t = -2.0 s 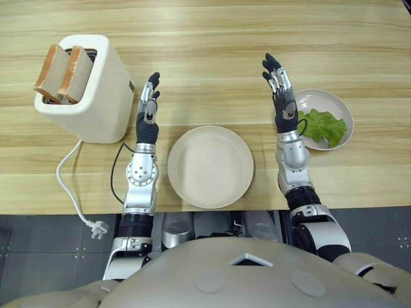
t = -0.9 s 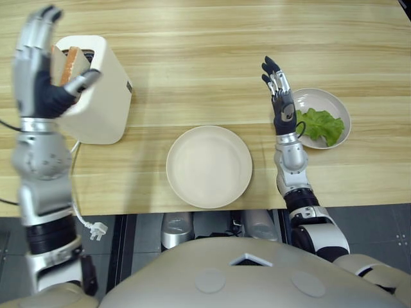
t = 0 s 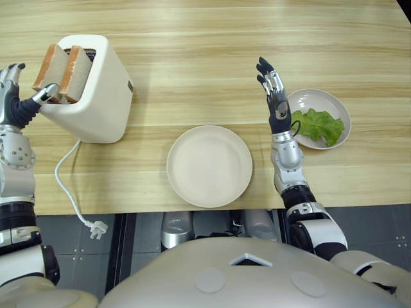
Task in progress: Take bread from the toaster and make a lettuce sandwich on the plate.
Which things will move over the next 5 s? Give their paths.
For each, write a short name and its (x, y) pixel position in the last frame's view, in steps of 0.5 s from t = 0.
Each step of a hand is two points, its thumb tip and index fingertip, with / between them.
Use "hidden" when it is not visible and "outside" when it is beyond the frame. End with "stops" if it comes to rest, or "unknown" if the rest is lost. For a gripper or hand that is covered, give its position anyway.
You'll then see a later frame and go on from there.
white bread slice: (56, 75) (56, 75) (56, 75) (56, 75) (56, 75) (60, 73) (96, 79) (132, 85) (169, 92) (205, 158) (210, 163)
left robot hand: (57, 87)/(24, 65) (60, 84)/(30, 64) (76, 75)/(44, 50) (55, 63)/(20, 38) (55, 73)/(26, 55) (67, 83)/(45, 62) (96, 86)/(78, 65) (125, 89)/(111, 68) (153, 91)/(144, 71) (196, 151)/(194, 135) (202, 152)/(201, 133)
right robot hand: (282, 115)/(260, 58) (282, 114)/(259, 57) (281, 116)/(259, 58) (277, 117)/(258, 59) (275, 119)/(254, 61) (274, 121)/(252, 64) (284, 119)/(275, 64) (294, 117)/(297, 64) (304, 115)/(320, 64) (317, 127)/(332, 87) (317, 133)/(321, 107)

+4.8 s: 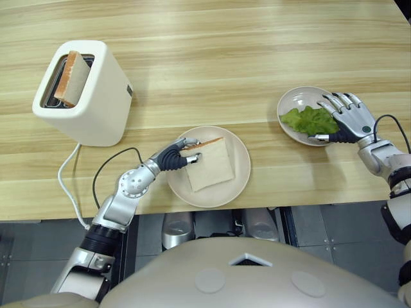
white bread slice: (74, 80) (74, 80) (74, 80) (73, 79) (73, 78) (74, 75) (76, 70) (68, 56) (83, 38) (194, 126) (194, 118)
green lettuce leaf: (311, 123) (315, 117) (279, 102) (229, 116) (207, 147) (208, 159) (206, 160) stops
left robot hand: (201, 156)/(198, 141) (204, 147)/(204, 121) (190, 124)/(188, 91) (148, 91)/(123, 44) (107, 90)/(67, 49) (90, 91)/(53, 60) (80, 77)/(51, 47) (57, 47)/(46, 32) (59, 3)/(26, 0) (182, 103)/(187, 95) (177, 91)/(182, 83)
right robot hand: (309, 138)/(317, 103) (329, 126)/(326, 113) (297, 109)/(295, 94) (249, 123)/(244, 110) (228, 153)/(219, 142) (231, 165)/(218, 146) (234, 168)/(216, 137) (236, 168)/(215, 126) (241, 146)/(229, 90) (256, 155)/(242, 78) (253, 156)/(239, 84)

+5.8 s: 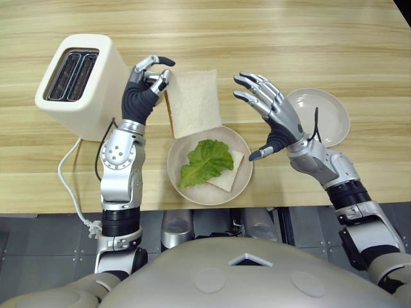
white bread slice: (216, 166) (216, 166) (216, 166) (216, 166) (216, 166) (216, 165) (214, 163) (213, 162) (215, 163) (216, 163) (220, 148)
white bread slice: (193, 103) (206, 130) (218, 155) (218, 157) (218, 158) (215, 161) (214, 156) (214, 155) (216, 155) (218, 155) (221, 139)
green lettuce leaf: (206, 163) (206, 163) (206, 163) (206, 163) (206, 163) (205, 163) (203, 159) (203, 158) (204, 158) (205, 158) (209, 143)
large beige plate: (210, 164) (210, 164) (210, 164) (210, 164) (210, 164) (210, 164) (210, 164) (210, 164) (211, 164) (211, 164) (215, 148)
left robot hand: (168, 72)/(174, 64) (189, 96)/(196, 90) (209, 126)/(216, 122) (204, 132)/(214, 126) (200, 133)/(211, 111) (193, 119)/(206, 101) (167, 80)/(190, 72) (153, 85)/(179, 73) (160, 142)/(177, 133) (167, 200)/(175, 192) (177, 192)/(183, 184)
right robot hand: (250, 158)/(234, 94) (260, 164)/(242, 93) (259, 169)/(236, 101) (258, 170)/(236, 102) (249, 182)/(220, 130) (245, 209)/(212, 173) (242, 199)/(211, 163) (242, 191)/(215, 157) (256, 187)/(238, 166) (270, 184)/(260, 176) (267, 174)/(259, 168)

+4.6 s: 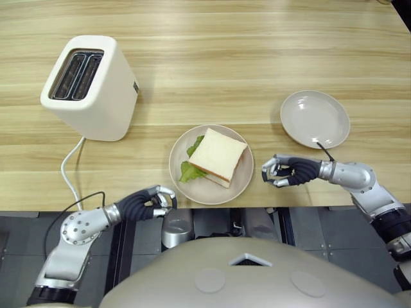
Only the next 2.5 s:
white bread slice: (216, 163) (221, 144) (225, 125) (231, 109) (238, 94) (233, 93)
white bread slice: (218, 155) (222, 135) (225, 116) (233, 100) (240, 84) (236, 84)
green lettuce leaf: (205, 158) (210, 139) (215, 120) (220, 103) (225, 86) (221, 85)
large beige plate: (211, 164) (216, 144) (221, 123) (228, 106) (234, 89) (230, 88)
left robot hand: (168, 211)/(175, 204) (180, 187)/(185, 179) (191, 162)/(195, 155) (176, 135)/(184, 108) (161, 108)/(173, 62) (153, 114)/(166, 57)
right robot hand: (273, 183)/(265, 178) (265, 171)/(258, 166) (258, 160)/(252, 154) (276, 130)/(260, 106) (295, 99)/(269, 58) (328, 98)/(297, 47)

